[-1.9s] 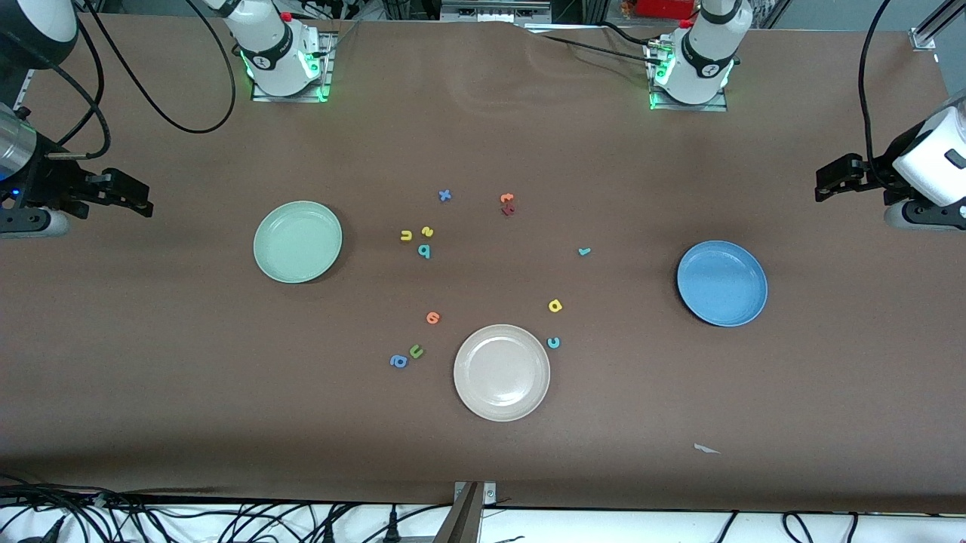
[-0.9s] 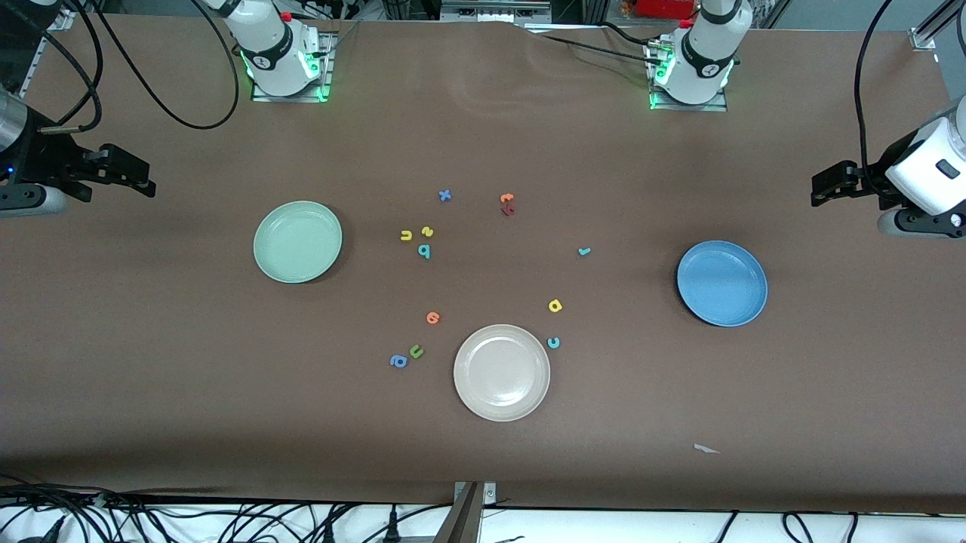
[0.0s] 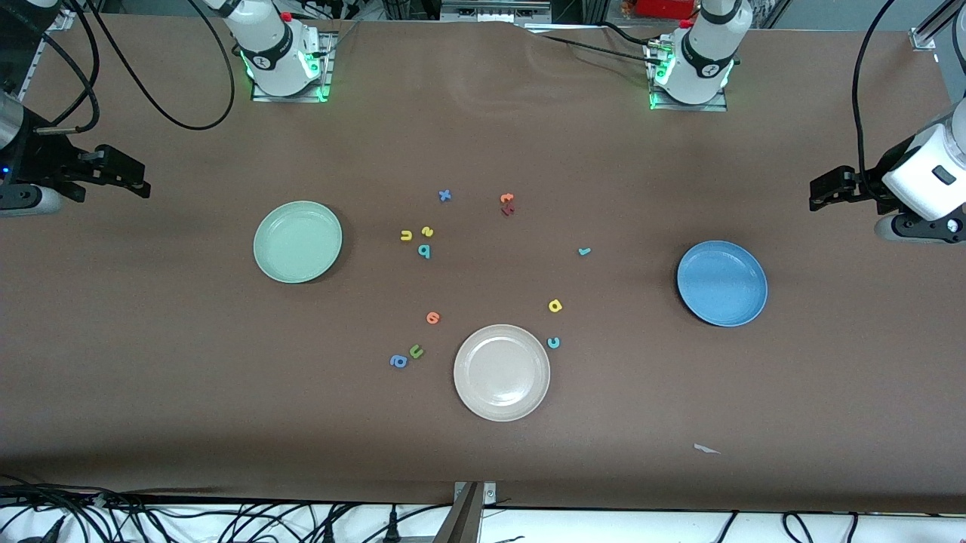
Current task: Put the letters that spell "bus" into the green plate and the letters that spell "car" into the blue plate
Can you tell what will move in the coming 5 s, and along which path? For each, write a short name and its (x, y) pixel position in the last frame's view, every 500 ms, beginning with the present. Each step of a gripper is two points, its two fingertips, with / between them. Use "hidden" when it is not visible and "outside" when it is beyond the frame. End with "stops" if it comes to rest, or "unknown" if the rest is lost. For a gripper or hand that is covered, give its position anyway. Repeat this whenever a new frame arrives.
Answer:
robot's left gripper: (813, 204)/(875, 208) (813, 204)/(875, 208) (813, 204)/(875, 208) (813, 204)/(875, 208) (813, 205)/(875, 208) (813, 205)/(875, 209) (812, 206)/(874, 209) (812, 207)/(874, 210) (802, 223)/(863, 227) (728, 254)/(780, 258) (634, 261)/(680, 261)
robot's right gripper: (87, 197)/(146, 193) (88, 197)/(147, 192) (91, 197)/(151, 192) (93, 196)/(153, 192) (93, 196)/(152, 192) (90, 196)/(149, 192) (89, 196)/(148, 192) (137, 196)/(190, 192) (272, 193)/(321, 199) (351, 209)/(395, 219) (387, 230)/(420, 236)

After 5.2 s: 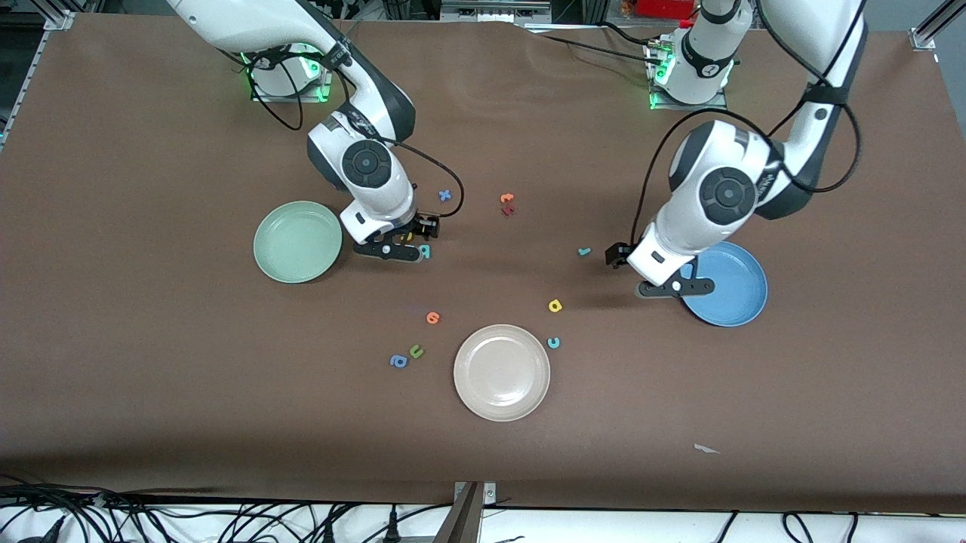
teal letter b: (424, 250) (424, 250) (424, 250) (424, 250) (424, 250) hidden hidden hidden (296, 238) stops
robot's left gripper: (616, 264)/(659, 262) (587, 255)/(626, 250) (563, 257)/(599, 252) (566, 254)/(598, 250) (562, 251)/(587, 247) (564, 251)/(586, 248) (567, 251)/(586, 248) (569, 251)/(585, 249) (572, 251)/(585, 249) (572, 251)/(584, 249) (590, 257)/(603, 255)
robot's right gripper: (395, 233)/(426, 237) (404, 243)/(431, 245) (409, 249)/(430, 250) (414, 251)/(432, 251) (416, 255)/(427, 255) (360, 256)/(372, 258) (299, 238)/(311, 240) (305, 224)/(341, 236) (364, 221)/(388, 249) (407, 211)/(419, 242) (401, 221)/(410, 246)

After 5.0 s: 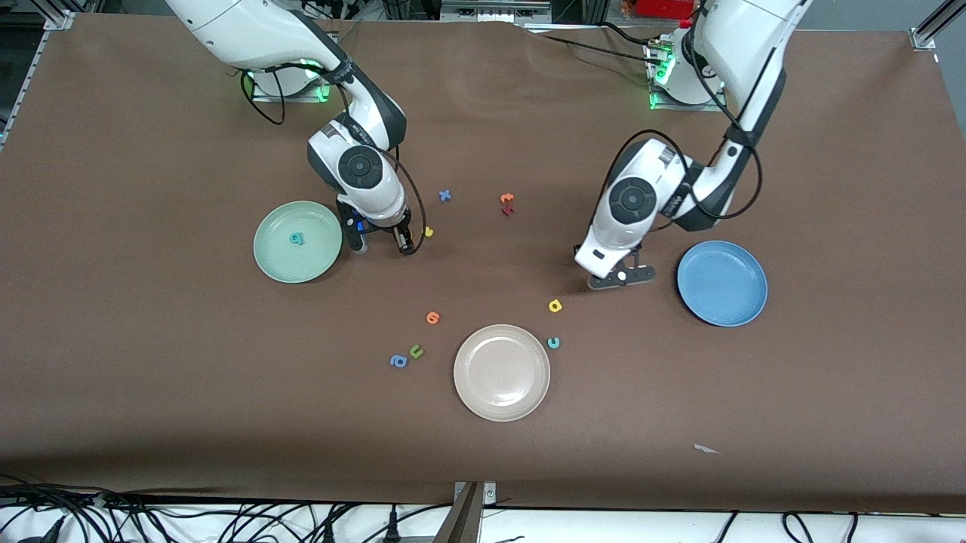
robot's left gripper: (594, 259)/(607, 257) (655, 276)/(669, 276) (725, 291)/(742, 293) (639, 291)/(680, 292) (560, 299)/(599, 292) (544, 310)/(582, 300) (546, 309)/(576, 299) (548, 307)/(566, 301) (554, 309)/(565, 305) (619, 320)/(632, 317) (692, 309)/(705, 310)
robot's right gripper: (401, 222)/(409, 247) (404, 227)/(412, 248) (407, 234)/(410, 243) (359, 230)/(364, 239) (312, 228)/(321, 242) (342, 213)/(360, 247) (419, 212)/(432, 243) (421, 218)/(432, 241) (426, 227)/(431, 236) (396, 224)/(402, 234) (298, 227)/(308, 238)

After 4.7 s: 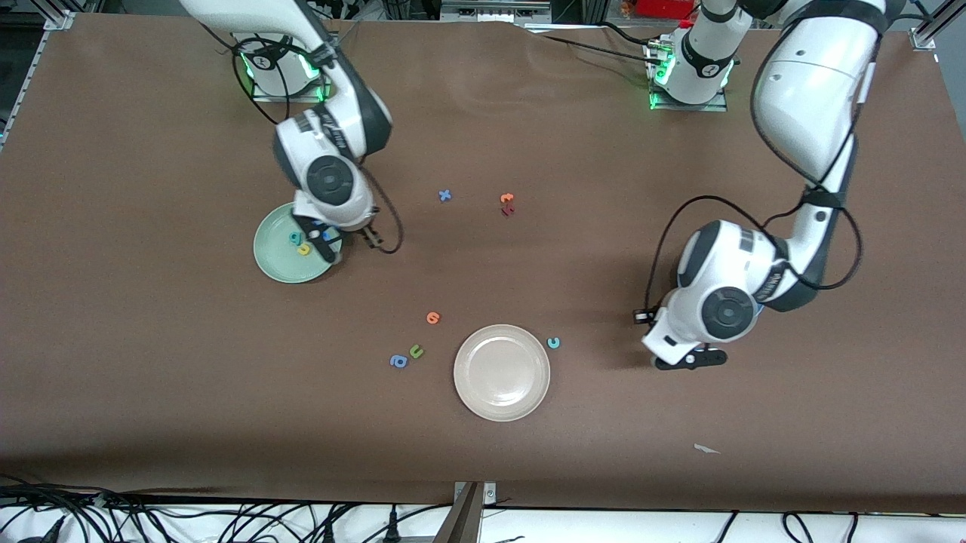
robot's left gripper: (652, 313)/(665, 312) (704, 306)/(718, 307) (711, 299)/(735, 302) (636, 304)/(677, 302) (566, 323)/(605, 314) (554, 347)/(592, 333) (545, 341)/(581, 327) (549, 341)/(578, 329) (555, 345)/(582, 333) stops
robot's right gripper: (359, 223)/(366, 232) (298, 221)/(314, 240) (297, 216)/(328, 248) (206, 207)/(253, 231) (131, 226)/(187, 232) (117, 234)/(171, 241) (92, 196)/(145, 200) (84, 197)/(142, 195) (97, 194)/(155, 193) stops

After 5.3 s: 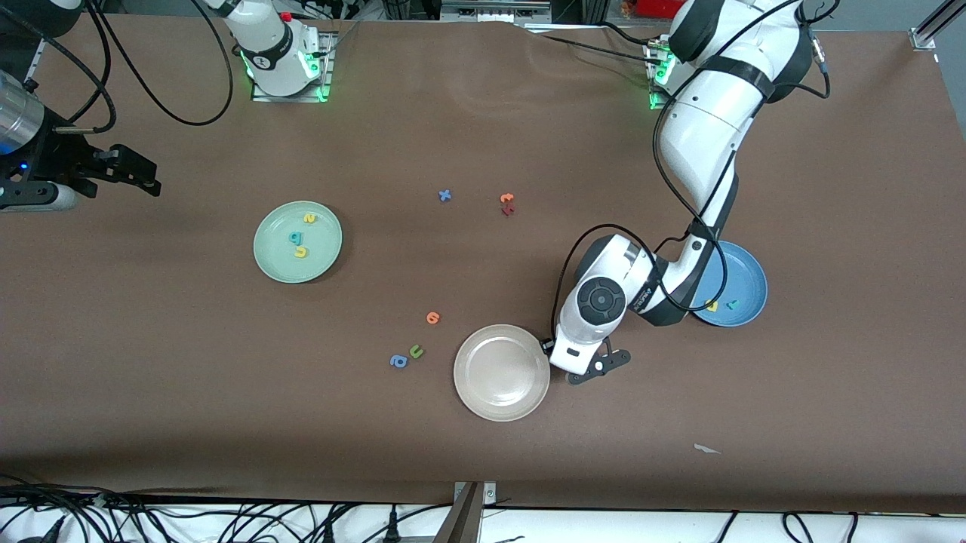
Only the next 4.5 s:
robot's left gripper: (555, 347)/(576, 338) (560, 345)/(571, 341) (567, 346)/(578, 342) (616, 338)/(628, 334) (680, 317)/(693, 316) (705, 284)/(718, 284) (705, 281)/(737, 283) (732, 280)/(777, 281) (801, 244)/(853, 249) (829, 219)/(888, 224)

